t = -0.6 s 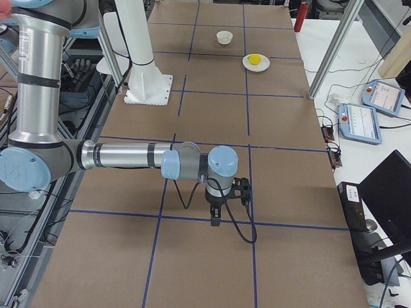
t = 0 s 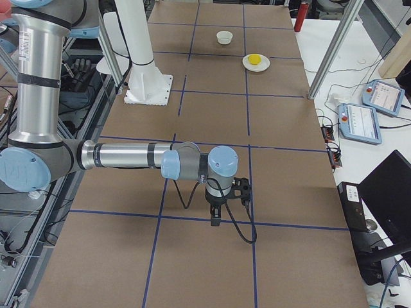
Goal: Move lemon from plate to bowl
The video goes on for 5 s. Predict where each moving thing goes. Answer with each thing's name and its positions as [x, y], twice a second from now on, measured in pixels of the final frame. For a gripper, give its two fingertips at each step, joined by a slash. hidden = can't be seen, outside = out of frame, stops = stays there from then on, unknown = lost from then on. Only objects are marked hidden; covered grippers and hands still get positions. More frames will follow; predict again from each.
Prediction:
yellow lemon: [255, 59] [255, 59] [255, 59] [255, 59] [255, 59] [255, 59] [255, 58] [255, 57] [256, 48] [253, 33] [236, 22]
robot's left gripper: outside outside outside/[240, 3] [254, 25]/[250, 30] [260, 43]/[257, 49] [257, 55]/[256, 62] [255, 60]/[253, 67] [255, 62]/[254, 67] [258, 53]/[258, 58] [252, 35]/[253, 40] [234, 25]/[234, 30]

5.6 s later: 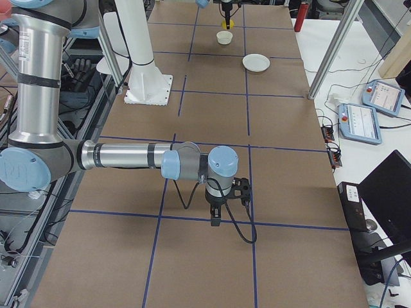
yellow lemon: [227, 24] [226, 29] [225, 32] stops
robot's left gripper: [227, 28]/[227, 32] [225, 33]/[226, 37] [224, 34]/[224, 39] [224, 33]/[224, 39] [224, 32]/[224, 38] [227, 22]/[225, 27] [228, 0]/[225, 7] outside stops

